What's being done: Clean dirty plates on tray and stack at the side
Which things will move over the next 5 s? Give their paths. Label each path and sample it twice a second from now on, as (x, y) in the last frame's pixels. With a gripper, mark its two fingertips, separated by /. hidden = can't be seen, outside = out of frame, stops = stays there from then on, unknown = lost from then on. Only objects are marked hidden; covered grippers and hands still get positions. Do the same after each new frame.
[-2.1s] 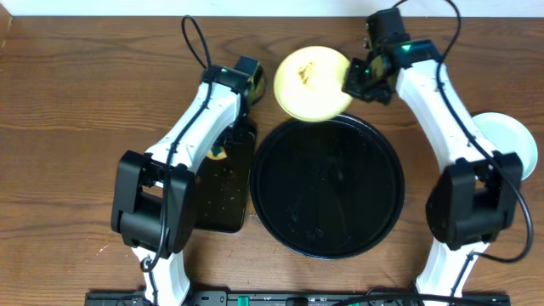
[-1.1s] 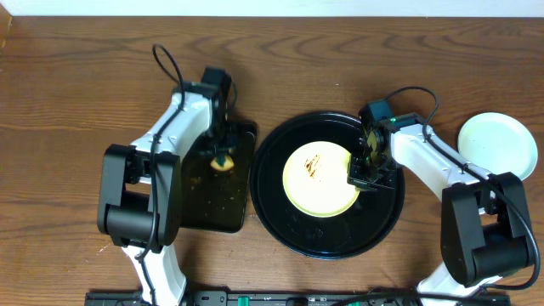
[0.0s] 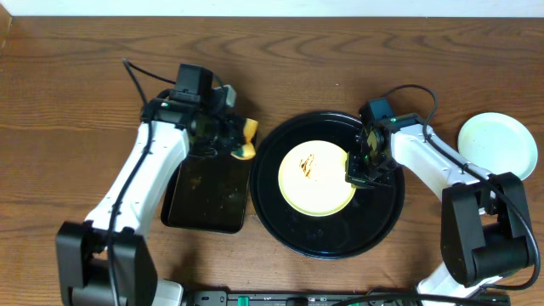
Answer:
yellow and green sponge: (245, 139) (319, 162) (337, 190) (315, 181) hidden hidden hidden hidden (335, 164) (321, 164) (304, 161)
robot's left gripper: (246, 138)/(248, 138) (318, 164)/(319, 164) (339, 192)/(340, 192) (315, 182)/(316, 182) (285, 166)/(286, 167) (298, 172)/(299, 173) (317, 172)/(318, 172) (330, 153)/(332, 153) (338, 166)/(339, 166) (319, 170)/(320, 169) (297, 154)/(299, 154)

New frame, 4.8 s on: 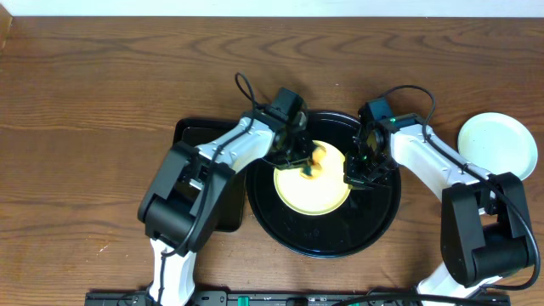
yellow plate: (312, 178) (309, 174) (287, 172) (287, 172) (284, 172) (281, 172) (277, 171) (276, 169) (295, 162) (324, 158) (335, 186)
yellow and green sponge: (313, 162) (291, 158) (267, 162) (267, 163) (263, 164) (259, 165) (256, 162) (254, 140) (222, 133) stops
round black tray: (323, 184) (320, 178) (300, 170) stops
rectangular black tray: (205, 174) (201, 174) (184, 176) stops
robot's left gripper: (310, 161)/(311, 161) (285, 159)/(286, 158) (264, 160)/(265, 160) (267, 161)/(268, 161) (266, 161)/(268, 161) (261, 161)/(263, 161) (255, 162)/(256, 162) (261, 133)/(263, 134) (214, 126)/(216, 126) stops
robot's right gripper: (351, 187)/(351, 187) (349, 186)/(349, 186) (348, 183)/(353, 184) (311, 169)/(337, 176) (311, 180)/(319, 183) (313, 182)/(313, 182) (310, 181)/(310, 181) (310, 181)/(310, 181) (327, 171)/(327, 171) (366, 156)/(366, 156) (374, 177)/(374, 177)

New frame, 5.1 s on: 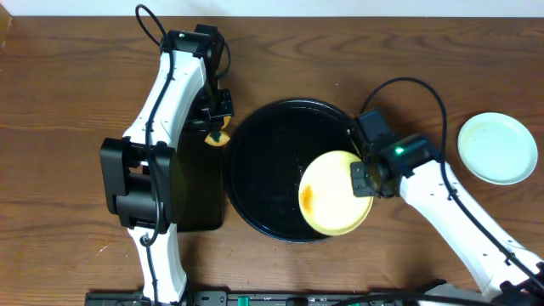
yellow plate: (336, 193) (349, 184) (360, 176) (370, 169) (380, 162) (390, 152) (380, 146) (386, 144) (453, 128) (496, 147) (500, 146)
yellow and green sponge: (218, 132) (219, 132) (221, 136) (223, 141) stops
robot's left gripper: (216, 128)/(218, 128) (217, 128)/(219, 128) (219, 131)/(221, 131) (221, 139)/(223, 139) (223, 141)/(224, 141) (223, 141)/(225, 140) stops
robot's right gripper: (372, 183)/(372, 183) (383, 177)/(383, 177) (407, 151)/(407, 151) (406, 144)/(406, 144) (401, 143)/(401, 143) (407, 138)/(407, 138) (411, 125)/(411, 125) (401, 129)/(401, 129) (501, 143)/(501, 143) outside (532, 175)/(532, 175)

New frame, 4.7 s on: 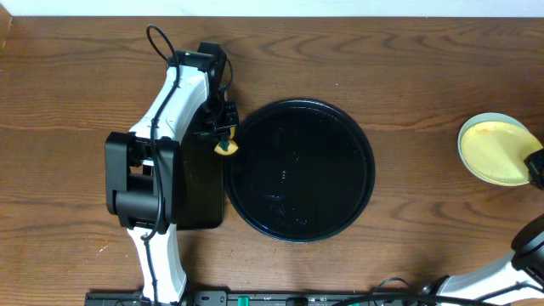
yellow plate: (502, 153) (499, 141) (498, 134) stops
yellow and green sponge: (226, 143) (224, 141) (206, 137) (185, 149) (181, 167) (182, 173) stops
pale green plate: (497, 148) (497, 141) stops
robot's left gripper: (226, 139)/(228, 138) (227, 138)/(228, 138) (210, 128)/(212, 128) (162, 145)/(164, 144) (173, 164)/(199, 155) (162, 140)/(192, 131) (138, 145)/(180, 143) (108, 201)/(161, 202) (107, 201)/(160, 202) (107, 202)/(161, 202) (81, 154)/(149, 161)
robot's right gripper: (536, 181)/(536, 181) (527, 164)/(530, 169) (500, 110)/(527, 143) (493, 74)/(529, 107) (434, 79)/(478, 103) (421, 83)/(473, 94) (432, 96)/(492, 98) (440, 111)/(502, 115) stops

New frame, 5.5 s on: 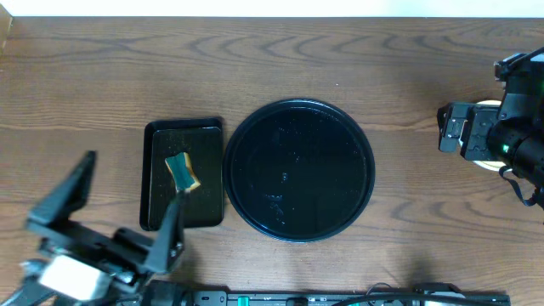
robot's left gripper: (96, 139)/(176, 172) (151, 148)/(207, 170) (150, 156)/(204, 172) (148, 160)/(197, 165) (149, 171)/(193, 173) stops
robot's right gripper: (440, 113)/(502, 116) (440, 113)/(502, 116) (440, 113)/(502, 117) (440, 113)/(502, 117) (440, 113)/(502, 117) (440, 113)/(502, 117) (440, 113)/(502, 117) (458, 97)/(525, 103) (482, 145)/outside (419, 174)/(477, 168) (395, 173)/(445, 165)

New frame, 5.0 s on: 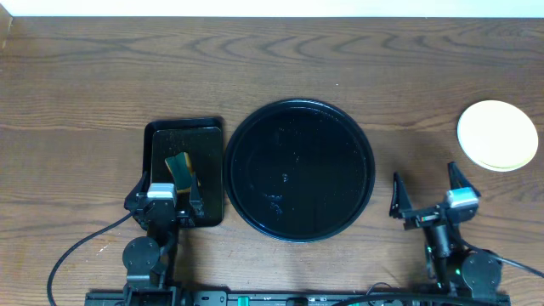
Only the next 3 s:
robot's right gripper: (395, 173)/(445, 165) (386, 178)/(431, 170) stops

